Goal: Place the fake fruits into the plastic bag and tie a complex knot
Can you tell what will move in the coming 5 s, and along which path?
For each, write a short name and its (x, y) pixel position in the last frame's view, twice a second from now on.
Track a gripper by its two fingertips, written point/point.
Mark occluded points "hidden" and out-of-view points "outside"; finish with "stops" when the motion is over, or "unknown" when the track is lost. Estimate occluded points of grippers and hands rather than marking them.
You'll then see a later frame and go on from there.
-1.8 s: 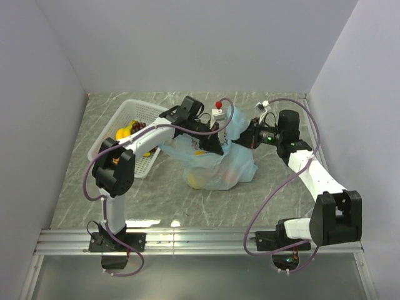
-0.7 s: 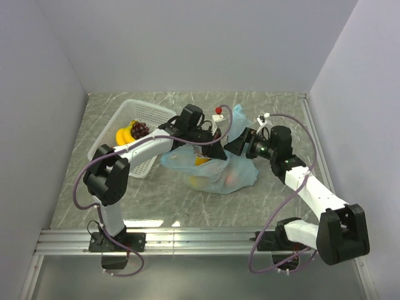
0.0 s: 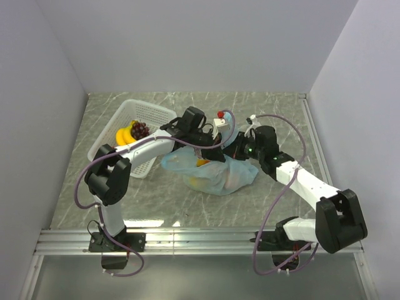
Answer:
robot's left gripper: (225, 160)/(225, 160) (204, 133)/(208, 143) (160, 149)/(167, 167) (191, 162)/(201, 176) (198, 144)/(212, 150) (209, 152)/(209, 152) (188, 145)/(197, 154) (191, 153)/(206, 159) (193, 150)/(208, 152) (196, 153)/(213, 155) (194, 150)/(206, 151)
robot's right gripper: (224, 151)/(224, 151) (226, 159)/(226, 159) (225, 160)/(225, 160) (218, 163)/(218, 163) (212, 168)/(212, 168) (214, 168)/(214, 168) (227, 160)/(227, 160) (216, 166)/(216, 166) (213, 168)/(213, 168) stops

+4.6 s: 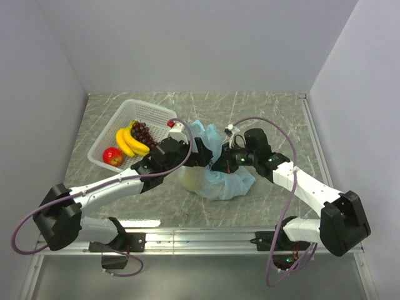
robot's left gripper: (195, 151)/(213, 153) (195, 151)/(202, 153) (201, 164)/(201, 164) (200, 169)/(202, 171) (196, 161)/(203, 173) (198, 156)/(204, 171) (206, 157)/(206, 157) (209, 164)/(209, 164) (211, 156)/(211, 156) (213, 156)/(213, 156) (213, 156)/(214, 158)
robot's right gripper: (211, 168)/(211, 168) (218, 163)/(218, 163) (220, 168)/(220, 168) (218, 167)/(220, 165) (221, 163)/(230, 158) (222, 162)/(233, 153) (223, 154)/(223, 154) (221, 154)/(221, 154) (217, 165)/(222, 155) (214, 169)/(218, 157) (213, 161)/(213, 161)

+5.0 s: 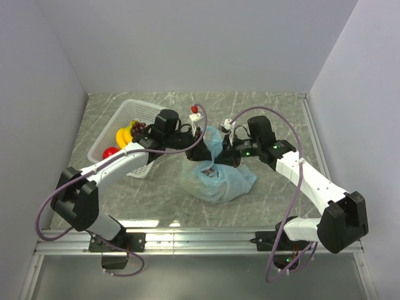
light blue plastic bag: (216, 171) (216, 172) (216, 174) (216, 173) (216, 174) (217, 177) (218, 178) (220, 179) (221, 181) (221, 182) (218, 185)
robot's left gripper: (213, 155)/(214, 158) (193, 117)/(198, 127) (200, 125)/(203, 135) (205, 131)/(206, 139) (195, 135)/(195, 135) (205, 179)/(205, 179) (211, 169)/(211, 169) (218, 169)/(218, 169) (219, 170)/(219, 170) (221, 172)/(221, 172) (222, 174)/(222, 174)
robot's right gripper: (213, 161)/(213, 161) (214, 165)/(214, 165) (216, 167)/(216, 167) (216, 166)/(216, 166) (216, 162)/(216, 162) (216, 163)/(216, 163) (214, 168)/(214, 168) (210, 168)/(212, 168) (237, 162)/(242, 158) (228, 165)/(235, 167) (211, 171)/(216, 176)

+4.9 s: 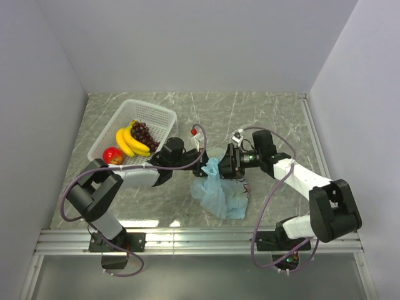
light blue plastic bag: (219, 184) (212, 186) (214, 189) (215, 190) (215, 190) (215, 190) (216, 192) (216, 192) (214, 190) (206, 183) (208, 188)
robot's left gripper: (222, 175)/(222, 175) (224, 171)/(224, 171) (223, 170)/(223, 170) (225, 172)/(225, 172) (222, 171)/(222, 171) (226, 177)/(226, 177) (228, 177)/(228, 177) (229, 177)/(229, 177) (234, 176)/(234, 176) (231, 170)/(231, 170) (231, 178)/(231, 179)
robot's right gripper: (212, 172)/(218, 177) (205, 166)/(208, 172) (219, 170)/(224, 172) (220, 173)/(224, 174) (230, 174)/(233, 175) (218, 182)/(218, 182) (230, 172)/(234, 172) (227, 177)/(234, 177) (214, 170)/(219, 172) (210, 165)/(213, 164) (213, 173)/(219, 171)

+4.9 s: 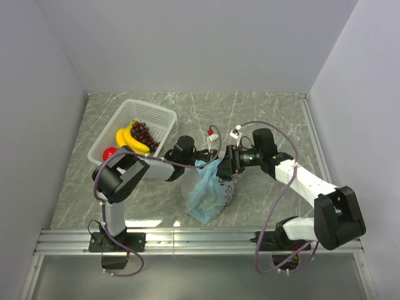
light blue plastic bag: (208, 188) (209, 188) (209, 187) (209, 187) (210, 187) (211, 185) (211, 185) (211, 186) (213, 182) (215, 178) (217, 178)
robot's left gripper: (231, 179)/(231, 179) (231, 178)/(231, 178) (231, 178)/(231, 179) (230, 179)/(231, 179) (225, 175)/(226, 176) (192, 159)/(195, 167) (199, 163)/(199, 179) (205, 169)/(205, 169) (185, 162)/(185, 162) (175, 167)/(175, 167) (174, 160)/(178, 171)
robot's right gripper: (212, 173)/(218, 172) (231, 174)/(235, 171) (227, 175)/(231, 171) (224, 174)/(226, 171) (226, 172)/(226, 172) (227, 173)/(227, 173) (227, 173)/(227, 173) (227, 173)/(227, 173) (239, 168)/(239, 168) (255, 165)/(255, 165) (249, 173)/(255, 162)

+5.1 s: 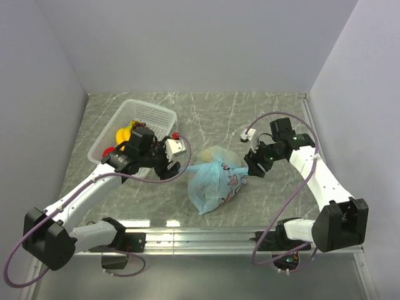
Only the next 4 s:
light blue plastic bag: (217, 178) (217, 178) (217, 178) (217, 176) (217, 170) (219, 171) (222, 163) stops
robot's left gripper: (174, 157)/(180, 173) (177, 155)/(181, 177) (188, 161)/(189, 172) (187, 164)/(187, 164) (176, 159)/(176, 159) (177, 159)/(177, 159) (179, 154)/(179, 154) (160, 126)/(174, 141) (127, 129)/(149, 134)
robot's right gripper: (248, 174)/(253, 163) (243, 174)/(247, 165) (243, 179)/(247, 168) (248, 169)/(248, 169) (262, 162)/(262, 162) (265, 167)/(265, 167) (265, 166)/(265, 166) (267, 147)/(279, 138) (260, 146)/(276, 143)

